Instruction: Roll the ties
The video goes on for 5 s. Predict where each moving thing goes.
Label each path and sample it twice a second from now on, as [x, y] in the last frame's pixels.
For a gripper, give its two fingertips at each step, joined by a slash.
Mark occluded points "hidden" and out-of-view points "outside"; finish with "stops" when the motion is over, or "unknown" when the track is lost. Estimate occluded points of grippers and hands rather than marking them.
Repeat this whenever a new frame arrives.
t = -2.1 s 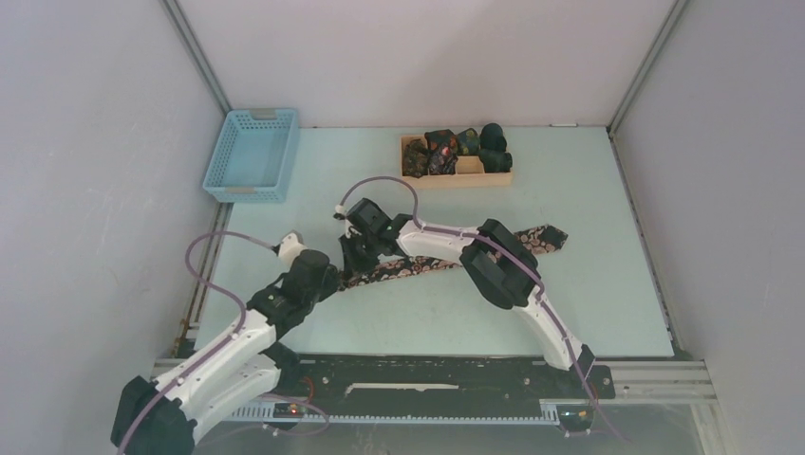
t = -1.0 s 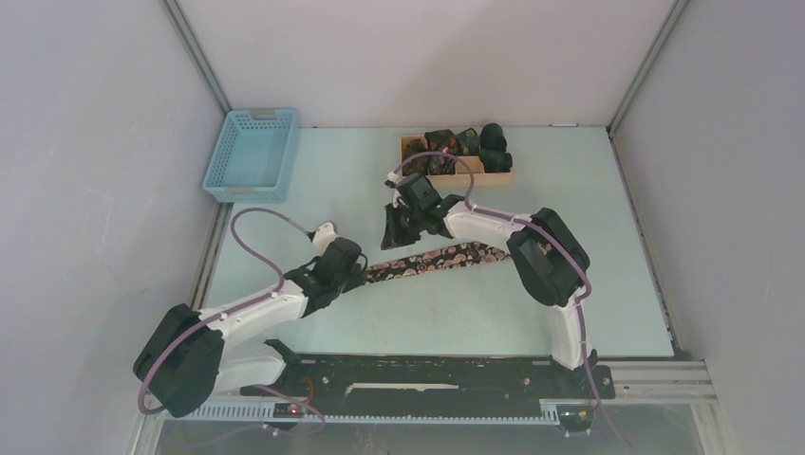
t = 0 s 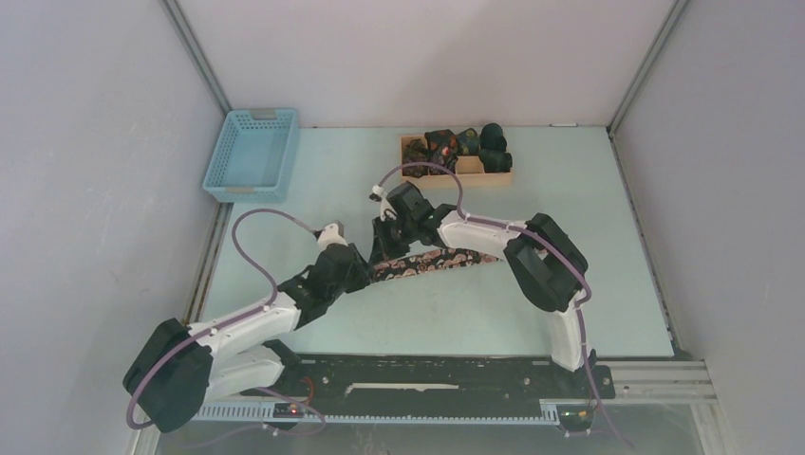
black floral tie: [462, 256] [462, 256] [462, 256] [462, 256] [462, 256] [462, 256] [462, 256] [457, 257] [443, 258] stops
robot's left gripper: [367, 271]/[373, 269] [366, 272]/[368, 272] [354, 274]/[363, 271] [326, 276]/[342, 268] [338, 283]/[352, 275] [342, 278]/[354, 269] [353, 276]/[355, 274] [347, 269]/[347, 269] [336, 268]/[336, 268] [344, 272]/[344, 272] [355, 273]/[355, 273]
robot's right gripper: [370, 264]/[370, 264] [367, 266]/[367, 266] [366, 271]/[366, 271] [369, 272]/[369, 272] [372, 273]/[372, 273] [371, 273]/[371, 273] [371, 273]/[371, 273] [361, 271]/[361, 271] [343, 275]/[343, 275] [348, 279]/[348, 279] [358, 278]/[358, 278]

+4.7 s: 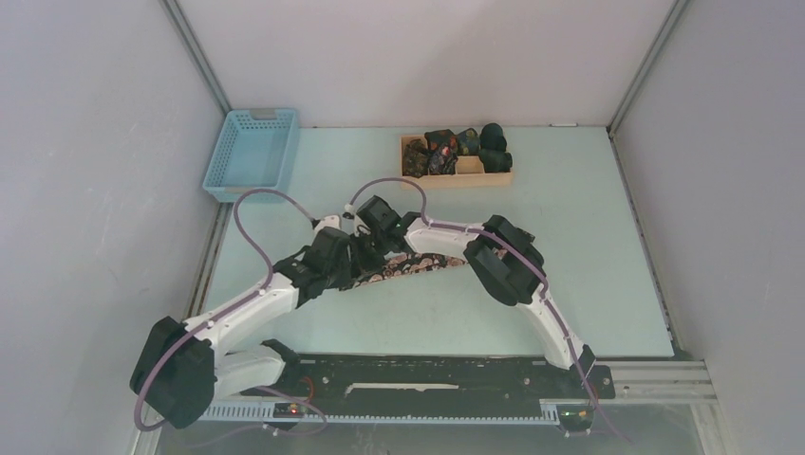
robot's left gripper: [348, 274]/[348, 274] [356, 274]/[356, 274] [360, 274]/[365, 274] [364, 273]/[378, 270] [362, 275]/[375, 273] [358, 273]/[372, 271] [337, 274]/[352, 268] [334, 283]/[349, 277] [341, 282]/[355, 275] stops
robot's right gripper: [351, 280]/[351, 280] [364, 274]/[364, 274] [378, 261]/[378, 261] [376, 263]/[376, 263] [369, 268]/[369, 268] [368, 270]/[368, 270] [367, 287]/[367, 287] [369, 282]/[369, 282] [370, 281]/[370, 281] [368, 270]/[368, 270] [371, 272]/[371, 272]

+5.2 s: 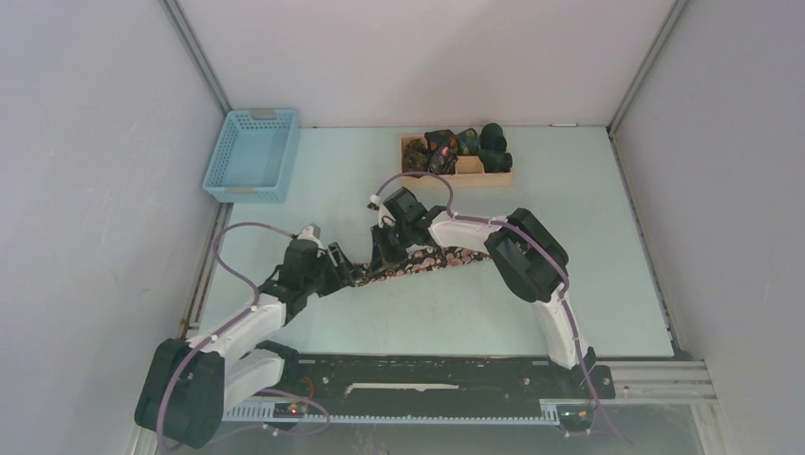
robot's left gripper: [342, 280]/[360, 272] [360, 274]/[365, 271] [356, 275]/[358, 274] [339, 275]/[341, 274] [334, 269]/[337, 269] [332, 264]/[334, 263] [338, 262]/[340, 262] [356, 264]/[358, 265] [361, 266]/[370, 268] [356, 265]/[381, 267] [327, 269]/[353, 265]
robot's right gripper: [371, 272]/[371, 272] [371, 271]/[371, 271] [370, 272]/[370, 272] [375, 271]/[375, 271] [387, 264]/[387, 264] [407, 252]/[407, 252] [418, 241]/[426, 241] [432, 230]/[448, 231] [434, 227]/[449, 229] [418, 230]/[432, 230] [383, 252]/[395, 251]

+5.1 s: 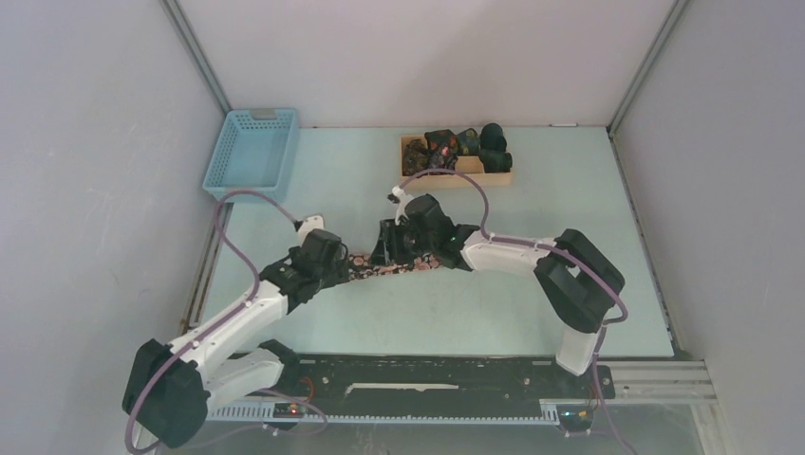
robot's left gripper: [318, 275]/[343, 269] [319, 277]/[342, 268] [328, 272]/[350, 264] [341, 270]/[358, 262] [354, 266]/[359, 264] [352, 268]/[354, 267] [345, 258]/[347, 258] [345, 257]/[347, 257] [356, 258]/[359, 259] [372, 259]/[374, 260] [382, 260]/[395, 263]
robot's right gripper: [370, 261]/[379, 259] [358, 264]/[363, 263] [369, 262]/[373, 262] [371, 262]/[374, 262] [372, 263]/[374, 263] [376, 252]/[385, 251] [402, 248]/[410, 248] [413, 238]/[421, 239] [423, 234]/[430, 235] stops

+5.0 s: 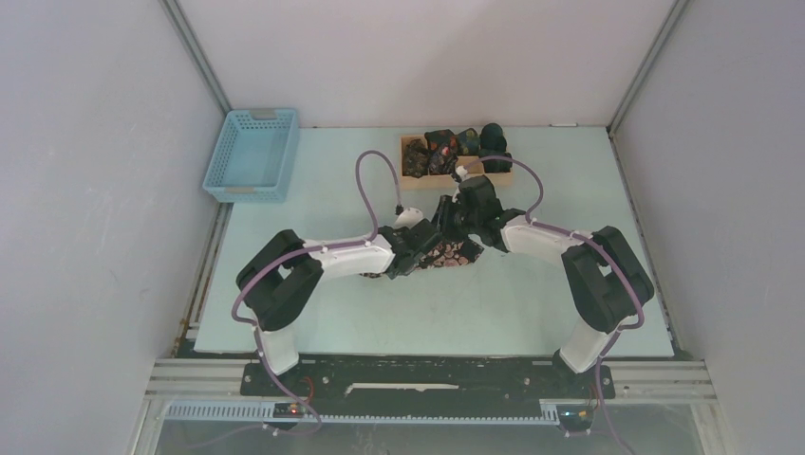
black floral tie: [416, 259] [416, 259] [416, 259] [416, 259] [416, 259] [417, 259] [417, 258] [414, 256] [408, 254] [402, 253] [401, 253]
robot's left gripper: [382, 260]/[395, 263] [375, 260]/[392, 262] [365, 259]/[384, 260] [330, 267]/[352, 263] [338, 266]/[357, 260] [357, 265]/[372, 261] [371, 264]/[374, 262] [363, 255]/[366, 254] [355, 245]/[358, 246] [360, 243]/[363, 244] [373, 245]/[379, 248]
robot's right gripper: [425, 234]/[431, 235] [412, 238]/[420, 238] [391, 249]/[399, 249] [371, 261]/[377, 260] [380, 264]/[384, 263] [382, 263]/[386, 262] [383, 261]/[387, 261] [398, 251]/[403, 251] [419, 243]/[423, 244] [438, 237]/[442, 238] [441, 235]/[445, 236]

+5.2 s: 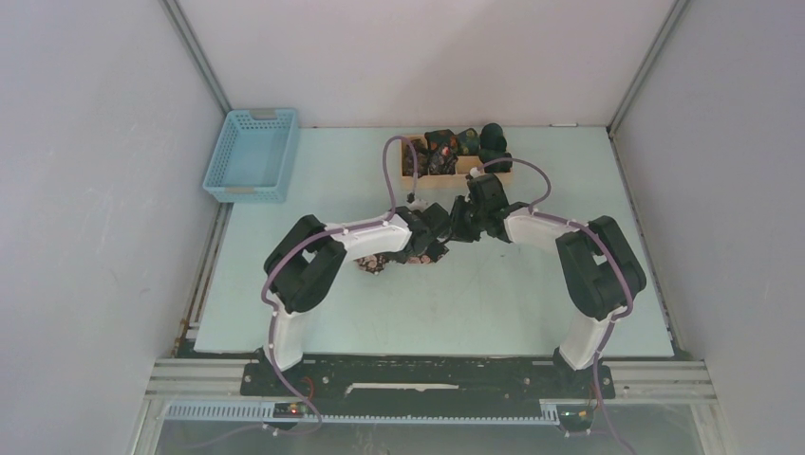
robot's left gripper: [374, 244]/[387, 251] [379, 234]/[404, 243] [370, 276]/[379, 277] [372, 285]/[374, 284] [375, 278]/[376, 278] [374, 265]/[374, 265] [369, 263]/[370, 263] [367, 265]/[372, 264] [363, 267]/[375, 263] [331, 256]/[354, 248] [340, 253]/[361, 245]
robot's right gripper: [441, 235]/[446, 236] [439, 234]/[444, 235] [397, 208]/[406, 207] [376, 206]/[385, 205] [375, 219]/[384, 217] [376, 233]/[383, 232] [374, 236]/[382, 235] [377, 233]/[386, 232] [380, 215]/[394, 214] [381, 240]/[388, 239] [372, 244]/[377, 244]

